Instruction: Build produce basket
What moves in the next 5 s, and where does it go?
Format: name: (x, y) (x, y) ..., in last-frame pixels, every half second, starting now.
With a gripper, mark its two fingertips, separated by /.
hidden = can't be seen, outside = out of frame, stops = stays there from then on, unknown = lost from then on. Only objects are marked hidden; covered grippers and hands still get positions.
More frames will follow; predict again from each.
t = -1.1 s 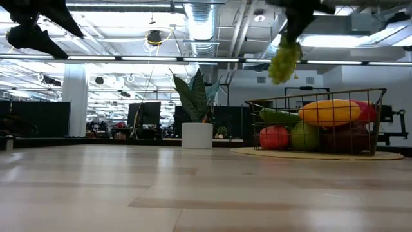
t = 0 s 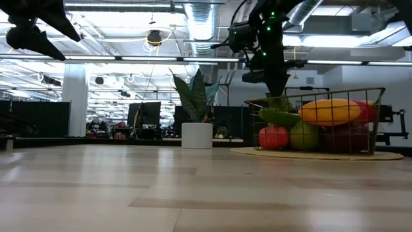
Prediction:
robot's left gripper: (66, 59)/(80, 42) (65, 60)/(79, 43) (65, 60)/(81, 42) (65, 60)/(82, 40) (76, 32)/outside (76, 38)/(60, 4) (78, 33)/outside outside (72, 11)/outside (80, 33)/outside (80, 34)/outside
robot's right gripper: (279, 99)/(279, 99) (267, 99)/(273, 97) (261, 65)/(274, 66) outside outside/(335, 8) (344, 16)/(346, 38) outside outside (345, 26)/(334, 47) (340, 48)/(332, 65) (340, 49)/(333, 65)

